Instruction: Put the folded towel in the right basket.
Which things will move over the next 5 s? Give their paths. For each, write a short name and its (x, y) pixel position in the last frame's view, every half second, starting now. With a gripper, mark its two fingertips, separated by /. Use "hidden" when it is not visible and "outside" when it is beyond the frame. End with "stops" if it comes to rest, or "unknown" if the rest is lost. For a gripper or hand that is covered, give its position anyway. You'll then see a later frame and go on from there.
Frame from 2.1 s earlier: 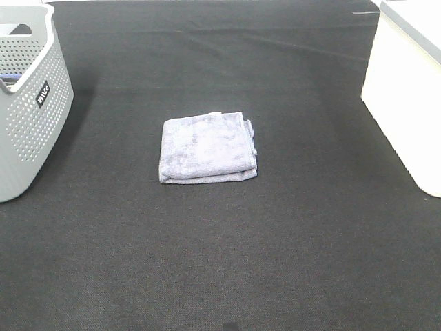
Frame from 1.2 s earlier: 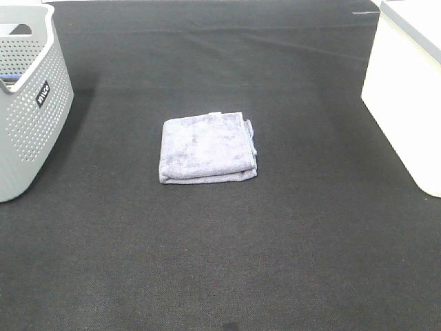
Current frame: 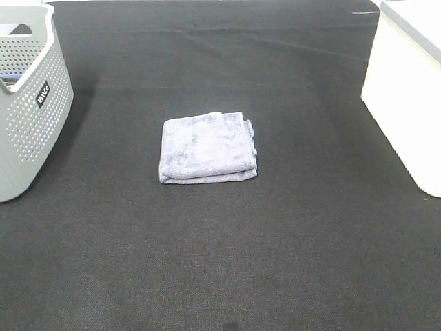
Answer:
black robot gripper: outside outside outside outside outside outside (377, 41)/(425, 55) (306, 54)/(343, 63) (264, 92)/(295, 104) (245, 124)/(272, 137) (228, 140)/(256, 149)

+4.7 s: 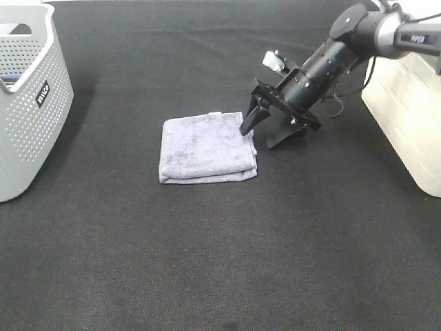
folded lavender towel: (207, 148) (207, 148) (209, 146) (261, 90) hidden hidden hidden hidden hidden hidden hidden
black robot gripper: (243, 134)/(269, 147) (221, 144)/(250, 149) (228, 141)/(240, 142) (261, 67)/(267, 68) outside outside outside outside outside outside outside

